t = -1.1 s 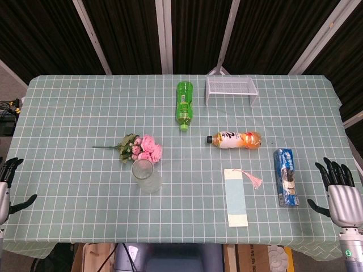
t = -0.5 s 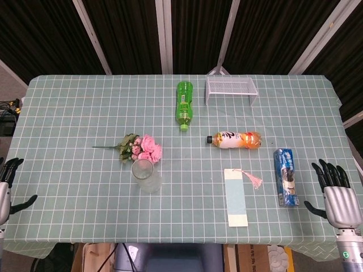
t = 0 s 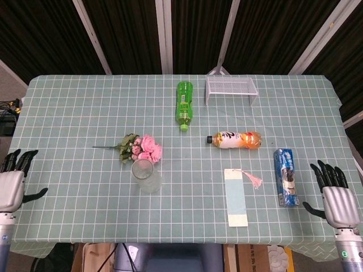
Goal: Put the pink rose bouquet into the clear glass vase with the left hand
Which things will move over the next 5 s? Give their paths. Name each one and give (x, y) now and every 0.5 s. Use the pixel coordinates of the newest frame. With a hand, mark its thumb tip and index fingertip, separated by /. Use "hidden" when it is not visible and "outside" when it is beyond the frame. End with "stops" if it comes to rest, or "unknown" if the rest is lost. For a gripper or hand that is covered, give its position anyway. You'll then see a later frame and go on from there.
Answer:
pink rose bouquet: (137, 148) (137, 148) (137, 148) (137, 148) (137, 149) (137, 149) (135, 148) (124, 134) (106, 114) (110, 114) (137, 136)
left robot hand: (47, 189)/(37, 151) (83, 164)/(83, 127) (112, 162)/(115, 127) (127, 163)/(133, 128) (133, 163)/(140, 132) (138, 157)/(143, 136) (138, 151)/(141, 137) (123, 140)/(125, 123) (99, 127)/(98, 105) (102, 135)/(107, 113) (126, 152)/(132, 132)

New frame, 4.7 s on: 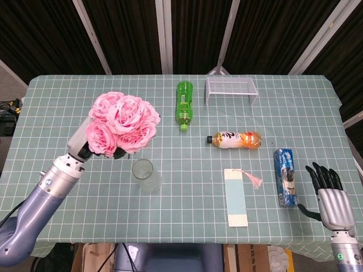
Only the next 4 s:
pink rose bouquet: (123, 125) (146, 143) (153, 152) (154, 159) (148, 165) (146, 168) stops
left robot hand: (113, 143)/(118, 122) (136, 159)/(141, 139) (142, 164)/(147, 145) (145, 170)/(149, 152) (142, 176)/(157, 146) (139, 180)/(161, 145) (125, 182)/(142, 141) (81, 186)/(89, 152) (54, 197)/(53, 165)
right robot hand: (298, 205)/(306, 166) (300, 204)/(309, 165) (301, 203)/(310, 165) (300, 203)/(309, 165) (300, 203)/(310, 164) (299, 202)/(308, 164) (298, 203)/(307, 165) (294, 206)/(300, 168) (290, 206)/(293, 168)

